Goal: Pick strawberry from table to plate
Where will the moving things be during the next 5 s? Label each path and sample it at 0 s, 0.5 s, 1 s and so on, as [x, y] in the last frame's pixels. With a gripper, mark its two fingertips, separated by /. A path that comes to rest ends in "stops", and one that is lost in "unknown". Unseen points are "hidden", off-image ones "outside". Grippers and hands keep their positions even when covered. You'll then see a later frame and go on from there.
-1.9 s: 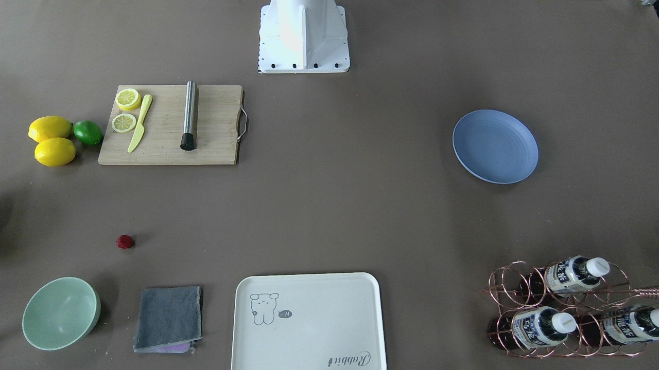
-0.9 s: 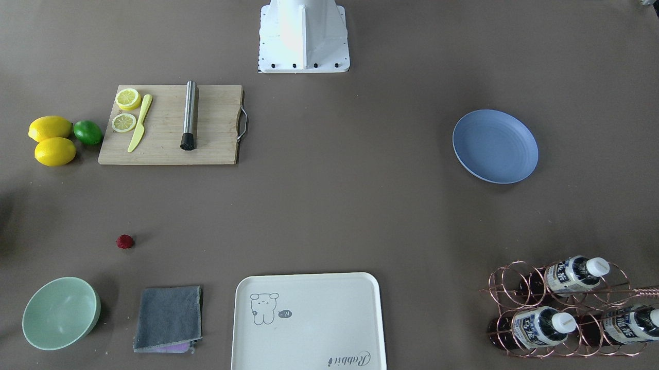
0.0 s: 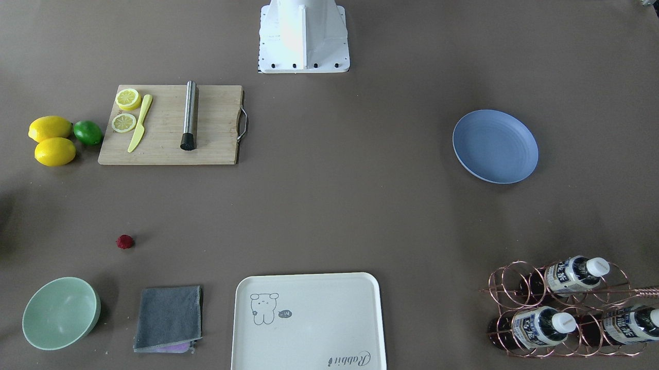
blue plate: [495, 147] [495, 147] [495, 147] [495, 147] [495, 147] [495, 147] [493, 146] [489, 144] [485, 143] [445, 156] [397, 156]
robot's left gripper: outside outside outside outside/[635, 135] [605, 152]/[572, 144] [565, 156]/[535, 147] [547, 161]/[520, 152] [540, 162]/[520, 155] [521, 152]/[518, 151] [485, 156]/[483, 156] [424, 154]/[423, 154]

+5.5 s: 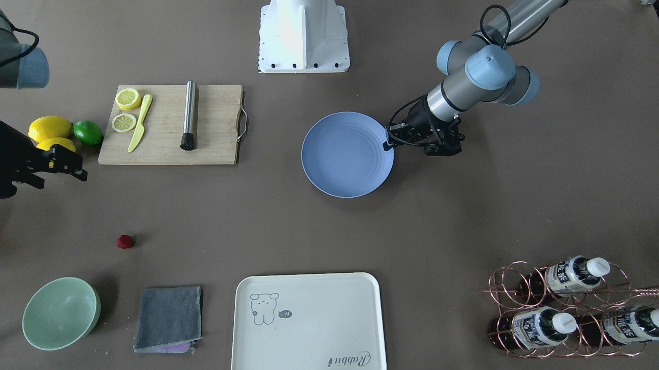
blue plate: [347, 154] [323, 149] [301, 144] stops
red strawberry: [125, 242] [125, 242] [125, 242] [125, 242] [145, 229] [187, 205] [227, 181] [252, 166] [278, 151] [300, 138] [300, 138]
robot's left gripper: [382, 149]/[380, 149] [350, 141]/[348, 141] [341, 138]/[339, 138] [338, 137]/[336, 137] [343, 137]/[329, 136] [378, 146]/[350, 145] [445, 162]/[417, 159] [479, 170]/[451, 166] [485, 169]/[457, 166] [491, 168]/[463, 166] [547, 165]/[518, 161]
robot's right gripper: [85, 178]/[45, 185] [128, 211]/[89, 218] [145, 228]/[108, 234] [144, 240]/[111, 246] [138, 243]/[124, 246] [158, 238]/[144, 241] [231, 188]/[217, 190] [291, 148]/[279, 149] [302, 141]/[290, 141] [310, 140]/[281, 141] [248, 168]/[210, 173]

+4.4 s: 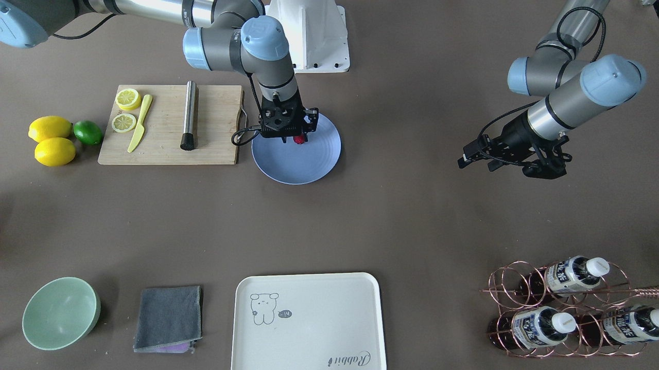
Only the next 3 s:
robot's left gripper: [489, 168]/[461, 166] [537, 167]/[508, 163] [623, 152]/[591, 147] outside/[636, 141] outside outside outside
robot's right gripper: [310, 140]/[283, 141] [261, 163]/[224, 167] [101, 196]/[58, 205] outside outside outside outside

